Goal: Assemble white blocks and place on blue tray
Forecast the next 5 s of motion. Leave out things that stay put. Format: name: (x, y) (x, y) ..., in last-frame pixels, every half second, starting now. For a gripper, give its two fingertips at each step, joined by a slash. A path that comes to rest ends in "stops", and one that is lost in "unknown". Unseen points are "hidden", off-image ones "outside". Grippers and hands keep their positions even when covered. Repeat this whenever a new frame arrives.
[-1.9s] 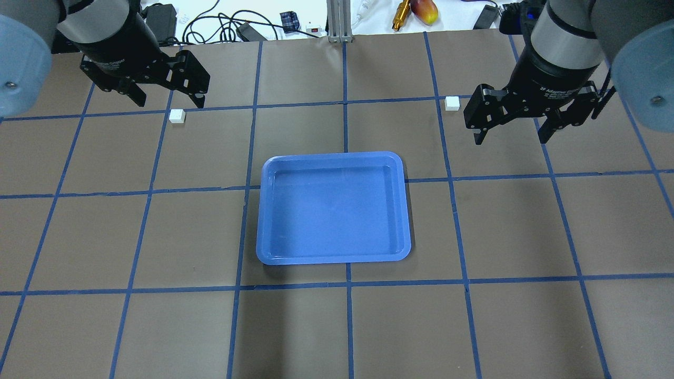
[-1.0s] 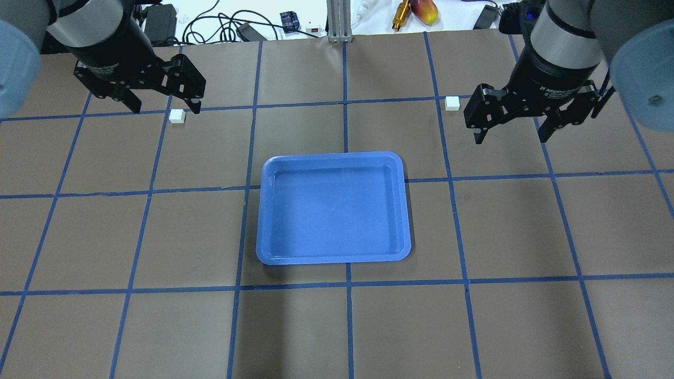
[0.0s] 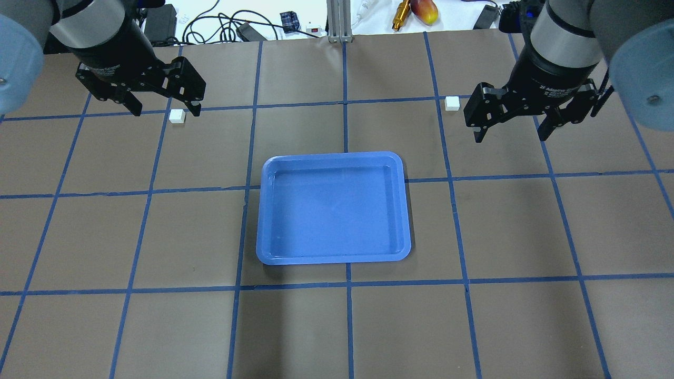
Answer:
white block: (177, 117) (177, 117) (177, 117) (177, 117) (177, 117) (177, 117) (177, 117) (199, 125) (222, 134) (249, 149) (290, 188)
robot's left gripper: (144, 112)/(197, 112) (127, 110)/(174, 108) (134, 105)/(174, 102) (146, 107)/(181, 107) (155, 110)/(187, 110) (162, 117)/(193, 116) (173, 121)/(188, 121) (181, 119)/(193, 118) (207, 133)/(219, 133) (249, 155)/(263, 154) (288, 193)/(302, 191)
robot's right gripper: (478, 138)/(537, 137) (477, 139)/(535, 138) (490, 128)/(543, 124) (513, 109)/(546, 90) (506, 105)/(524, 78) (498, 108)/(509, 81) (486, 110)/(492, 84) (485, 103)/(489, 76) (482, 107)/(484, 80) (476, 110)/(476, 84) (468, 109)/(466, 83)

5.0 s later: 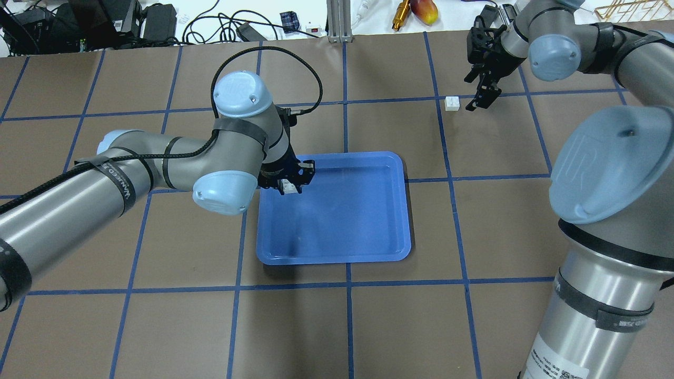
white block: (288, 186) (310, 201) (314, 207) stops
white block: (452, 103) (452, 103) (452, 103) (452, 103) (444, 99) (436, 95) (420, 120) (398, 151) (376, 174) (365, 186) (355, 194)
robot's left gripper: (285, 191)/(300, 190) (307, 206)/(321, 205) (308, 211)/(323, 210) (309, 212)/(323, 211) (310, 214)/(324, 212) (301, 211)/(334, 209) (287, 200)/(321, 198) (274, 207)/(305, 204) (293, 211)/(302, 209) (300, 214)/(300, 214) (301, 214)/(301, 214)
robot's right gripper: (468, 109)/(467, 83) (461, 111)/(459, 85) (457, 112)/(456, 89) (456, 112)/(455, 95) (451, 108)/(451, 98) (441, 100)/(441, 89) (423, 126)/(422, 115) (401, 163)/(401, 150) (380, 184)/(380, 171) (368, 194)/(368, 181) (358, 203)/(358, 190)

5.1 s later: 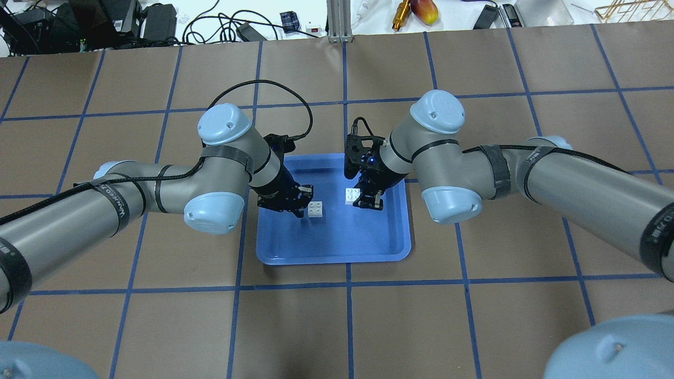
white block: (353, 196) (347, 198) (341, 200) (336, 202) (333, 204) stops
robot's right gripper: (356, 205)/(356, 192) (351, 209)/(352, 196) (345, 208)/(346, 195) (339, 211)/(340, 199) (337, 211)/(339, 199) (333, 215)/(335, 202) (330, 219)/(335, 194) (341, 216)/(350, 183) (370, 193)/(394, 169) (398, 165)/(436, 157) (429, 137)/(475, 136)

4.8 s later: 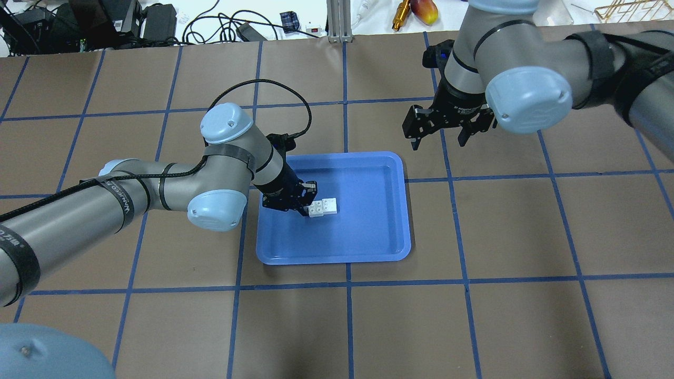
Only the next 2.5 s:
robot's left gripper: (307, 213)/(307, 213) (307, 212)/(307, 212) (277, 182)/(292, 179) (194, 129)/(238, 126) (151, 111)/(203, 109) (138, 108)/(193, 107)
robot's right gripper: (416, 146)/(460, 143) (457, 129)/(506, 131) (481, 123)/(536, 126) (484, 123)/(542, 133) stops

